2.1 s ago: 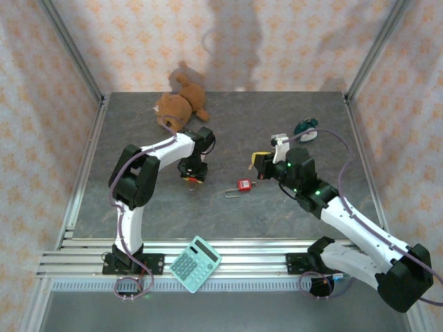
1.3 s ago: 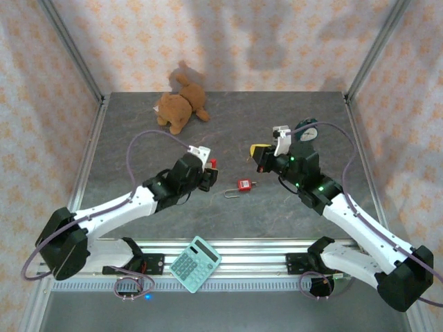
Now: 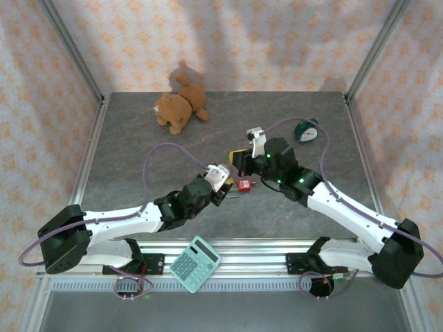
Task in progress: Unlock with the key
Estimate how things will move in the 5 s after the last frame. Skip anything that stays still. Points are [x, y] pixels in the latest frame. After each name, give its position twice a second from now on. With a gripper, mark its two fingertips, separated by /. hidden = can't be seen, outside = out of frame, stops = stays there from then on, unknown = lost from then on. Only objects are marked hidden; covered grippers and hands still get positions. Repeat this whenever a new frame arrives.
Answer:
red padlock: [226, 177] [224, 179] [223, 180] [222, 181] [222, 182] [221, 183] [221, 183] [220, 183] [219, 182] [218, 177] [217, 172]
small metal key: [230, 165] [228, 166] [226, 168] [226, 171] [225, 173] [224, 174] [223, 175] [223, 176] hidden hidden [230, 180]
robot's left gripper: [221, 171]/[230, 178] [222, 173]/[230, 179] [219, 176]/[227, 182] [217, 177]/[225, 183] [217, 178]/[224, 183] [216, 179]/[223, 184] [215, 180]/[222, 185] [215, 181]/[222, 186] [212, 181]/[219, 186] [211, 180]/[218, 185] [212, 173]/[219, 178]
robot's right gripper: [232, 154]/[232, 154] [231, 154]/[231, 154] [228, 159]/[228, 159] [227, 162]/[227, 162] [225, 163]/[225, 163] [224, 165]/[224, 165] [224, 166]/[224, 166] [222, 167]/[222, 167] [219, 171]/[219, 171] [217, 172]/[217, 172] [229, 173]/[234, 171]

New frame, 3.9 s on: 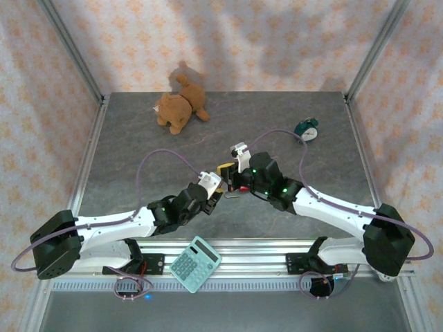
red padlock: [219, 183] [218, 178] [217, 173] [217, 170] [217, 166] [217, 165] [218, 172] [218, 174] stops
small metal key: hidden hidden [230, 180] [236, 176] [243, 172] [247, 169] [235, 175] [229, 178] [229, 178] [229, 176] [231, 175]
robot's left gripper: [212, 182]/[219, 187] [211, 180]/[219, 185] [212, 175]/[219, 180] [211, 170]/[218, 175] [209, 158]/[215, 164] [210, 164]/[213, 171] [213, 170]/[214, 176] stops
robot's right gripper: [220, 170]/[220, 170] [218, 172]/[218, 172] [225, 174]/[229, 172] [239, 164]/[247, 161] [253, 158]/[264, 158] [248, 162]/[258, 161] [236, 174]/[245, 172] [233, 178]/[241, 176] [229, 176]/[238, 173] [230, 175]/[239, 172] [230, 172]/[240, 171]

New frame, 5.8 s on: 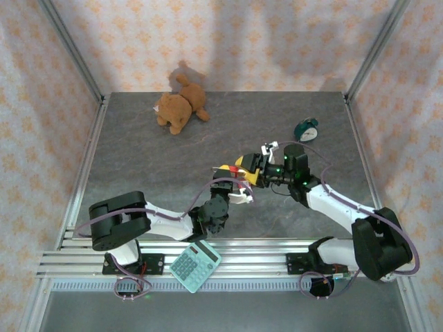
red padlock: [230, 170] [230, 170] [230, 169] [232, 167] [235, 163] [238, 159] [238, 164] [239, 167] stops
small metal key: [241, 171] hidden hidden hidden hidden [248, 163] [248, 167] [248, 171] stops
robot's left gripper: [226, 167]/[226, 172] [229, 165]/[229, 170] [228, 162]/[229, 170] [225, 165]/[226, 175] [204, 159]/[211, 172] [205, 145]/[213, 159] [224, 162]/[226, 173] [226, 166]/[226, 166] [226, 167]/[226, 168] [226, 169]/[226, 169] [220, 167]/[220, 167]
robot's right gripper: [237, 164]/[242, 174] [235, 168]/[237, 173] [234, 168]/[236, 172] [239, 163]/[241, 167] [244, 155]/[246, 159] [246, 159]/[248, 163] [247, 165]/[249, 168] [247, 168]/[249, 171] stops

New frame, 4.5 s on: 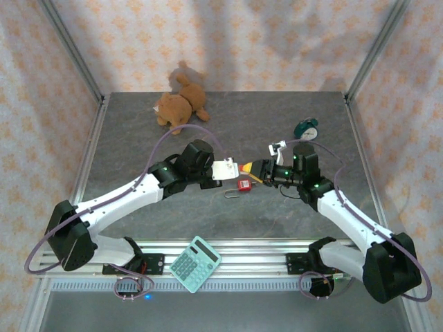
red padlock: [238, 168] [237, 169] [238, 169] hidden hidden hidden [243, 161] [244, 158] [244, 159] [247, 160] [248, 161]
small metal key: [247, 172] [248, 172] [248, 172] hidden hidden hidden [254, 162] [256, 159] [256, 159] hidden hidden
robot's left gripper: [225, 169]/[225, 169] [220, 167]/[220, 167] [217, 156]/[221, 178] [240, 162]/[241, 179] [241, 168]/[241, 177] [240, 168]/[241, 173] [242, 158]/[243, 161] [246, 158]/[246, 160] [247, 158]/[247, 159] [250, 160]/[250, 161] [251, 159]/[251, 163]
robot's right gripper: [246, 169]/[248, 172] [246, 169]/[249, 171] [248, 169]/[250, 172] [245, 172]/[248, 175] [244, 173]/[247, 175] [246, 169]/[252, 174] [258, 159]/[265, 169] [255, 154]/[260, 165] [254, 152]/[257, 160] [253, 154]/[256, 161] [255, 156]/[256, 159]

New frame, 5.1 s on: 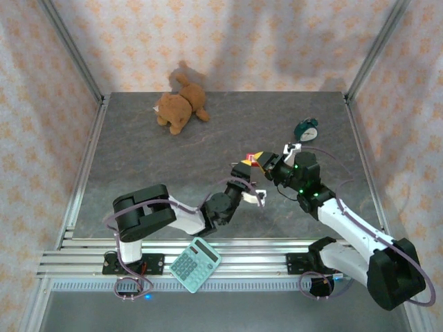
red padlock: [248, 161] [246, 163] [227, 164] [221, 165] [224, 165] stops
robot's left gripper: [249, 161]/[249, 170] [208, 158]/[216, 169] [182, 146]/[197, 156] [188, 148]/[200, 158] [189, 148]/[202, 159] [185, 148]/[203, 158] [137, 140]/[168, 138] [124, 159]/[151, 155] [123, 153]/[150, 149] [127, 160]/[152, 157] [124, 154]/[148, 149]
robot's right gripper: [256, 157]/[257, 160] [253, 157]/[255, 160] [226, 158]/[228, 160] [225, 159]/[227, 161] [227, 157]/[231, 162] [242, 155]/[252, 164] [279, 125]/[302, 136] [288, 147]/[316, 150] [291, 161]/[316, 161] [302, 154]/[326, 160] [302, 149]/[325, 156]

